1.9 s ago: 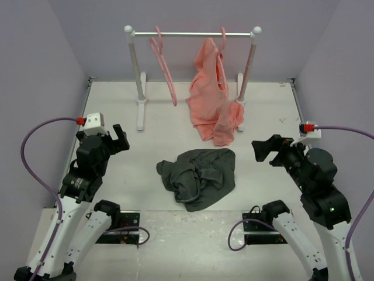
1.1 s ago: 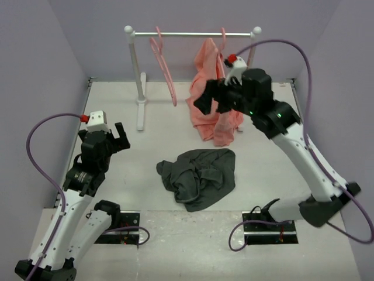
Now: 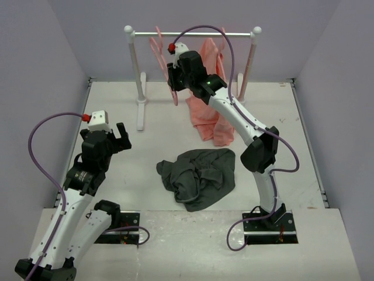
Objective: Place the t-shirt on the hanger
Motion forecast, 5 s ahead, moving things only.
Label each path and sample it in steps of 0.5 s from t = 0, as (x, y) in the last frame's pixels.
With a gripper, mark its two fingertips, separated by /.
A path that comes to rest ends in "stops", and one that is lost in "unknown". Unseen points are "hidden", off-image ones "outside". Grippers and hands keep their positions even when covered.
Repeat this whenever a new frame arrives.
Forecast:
pink plastic hanger: (164, 66) (184, 81) (205, 95) (225, 110) (227, 121) (224, 129) (218, 136) (213, 144) (208, 147) (204, 149) (195, 150)
dark grey t-shirt: (199, 177) (199, 177) (199, 177) (199, 177) (199, 177) (199, 177) (199, 176) (197, 175) (194, 172) (191, 169) (191, 166)
robot's left gripper: (103, 138)/(126, 134) (106, 138)/(129, 134) (134, 141)/(154, 142) (180, 169)/(194, 178) (169, 163)/(186, 171) (160, 177)/(171, 180) (166, 179)/(167, 179) (165, 142)/(165, 142) (167, 128)/(167, 128) (172, 125)/(172, 125) (192, 123)/(192, 123)
robot's right gripper: (169, 83)/(173, 81) (173, 79)/(174, 79) (198, 89)/(198, 89) (241, 130)/(242, 130) (245, 144)/(246, 144) (242, 147)/(243, 147) (239, 150)/(239, 149) (242, 161)/(242, 160) (244, 172)/(245, 172) (231, 168)/(232, 167) (214, 163)/(215, 162)

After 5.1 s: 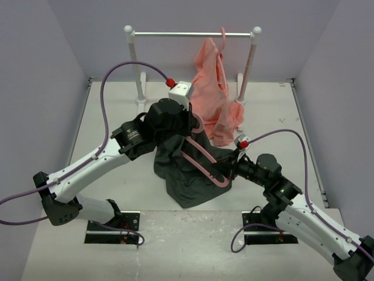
pink plastic hanger: (193, 149) (189, 142) (188, 142) (189, 128) (188, 123) (185, 120) (183, 116) (188, 111) (187, 109) (183, 113) (182, 117)
dark grey t-shirt: (191, 165) (183, 156) (181, 156) (179, 153) (179, 155) (179, 158) (179, 161) (180, 159) (181, 159) (180, 161) (180, 163)
robot's left gripper: (196, 121)/(196, 121) (188, 95)/(188, 95) (193, 97)/(193, 97) (144, 65)/(172, 71) (177, 99)/(183, 125) (182, 127)/(182, 128) (175, 116)/(175, 117) (179, 115)/(179, 115) (179, 114)/(180, 115) (172, 121)/(172, 121) (176, 123)/(177, 123)
robot's right gripper: (212, 164)/(212, 163) (210, 158)/(210, 158) (208, 159)/(208, 159) (217, 140)/(218, 140) (224, 134)/(224, 133) (228, 133)/(228, 132) (236, 127)/(247, 116) (189, 137)/(197, 138) (184, 138)/(184, 138) (211, 123)/(216, 124) (179, 134)/(186, 132)

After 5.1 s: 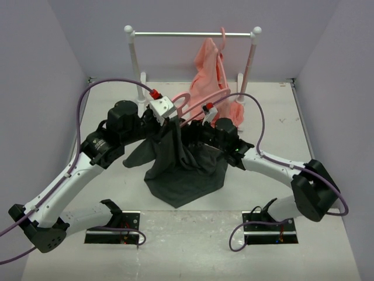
pink plastic hanger: (182, 117) (179, 114) (179, 113) (177, 118) (179, 130) (185, 127) (191, 128) (195, 139) (203, 143) (218, 143) (219, 141)
dark grey t-shirt: (180, 163) (179, 162) (179, 161) (181, 159) (186, 160) (187, 157) (189, 157) (195, 164) (202, 165) (214, 165) (214, 164)
robot's left gripper: (176, 124)/(176, 124) (171, 121)/(172, 121) (172, 119)/(172, 120) (166, 126)/(166, 126) (167, 137)/(167, 138) (174, 133)/(175, 134) (182, 131)/(182, 131) (188, 144)/(188, 145) (179, 121)/(185, 142) (137, 123)/(156, 135) (156, 130)/(156, 130)
robot's right gripper: (176, 137)/(184, 134) (179, 136)/(189, 136) (182, 140)/(183, 140) (211, 121)/(211, 121) (229, 110)/(229, 110) (211, 113)/(212, 113) (213, 122)/(223, 115) (194, 133)/(195, 117) (196, 118)/(196, 118) (225, 112)/(225, 111) (225, 111)/(225, 111)

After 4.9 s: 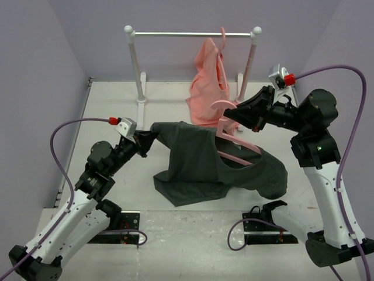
pink plastic hanger: (220, 142) (218, 136) (212, 136) (203, 138) (196, 136) (183, 132) (181, 122) (190, 85) (190, 62) stops
dark grey t-shirt: (215, 164) (212, 161) (212, 165) (204, 166) (197, 164) (184, 163) (181, 159) (187, 137) (185, 119) stops
robot's left gripper: (156, 131)/(157, 132) (133, 117)/(136, 116) (175, 93)/(187, 110) (210, 125)/(210, 126) (199, 125)/(199, 125) (190, 129)/(190, 129) (184, 93)/(192, 113) (94, 83)/(122, 75) (101, 111)/(128, 106) (105, 122)/(130, 118) (109, 127)/(132, 121)
robot's right gripper: (225, 112)/(225, 111) (226, 109)/(227, 108) (210, 111)/(210, 111) (205, 114)/(205, 113) (216, 137)/(221, 113) (220, 144)/(222, 130) (215, 137)/(215, 136) (206, 102)/(207, 102) (193, 67)/(194, 68) (185, 83)/(195, 83) (239, 104)/(264, 105)

